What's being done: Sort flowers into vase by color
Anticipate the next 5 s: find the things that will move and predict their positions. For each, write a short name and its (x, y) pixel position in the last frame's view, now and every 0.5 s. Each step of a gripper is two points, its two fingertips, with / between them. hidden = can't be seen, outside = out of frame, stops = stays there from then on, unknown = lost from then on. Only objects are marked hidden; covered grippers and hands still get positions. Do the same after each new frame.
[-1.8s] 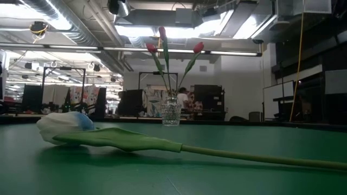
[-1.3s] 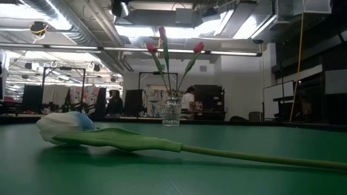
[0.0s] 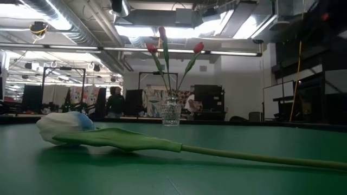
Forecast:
robot's left gripper: outside outside (152, 1)/outside (151, 5)/outside (151, 6)/outside (150, 7)/outside outside outside outside outside outside

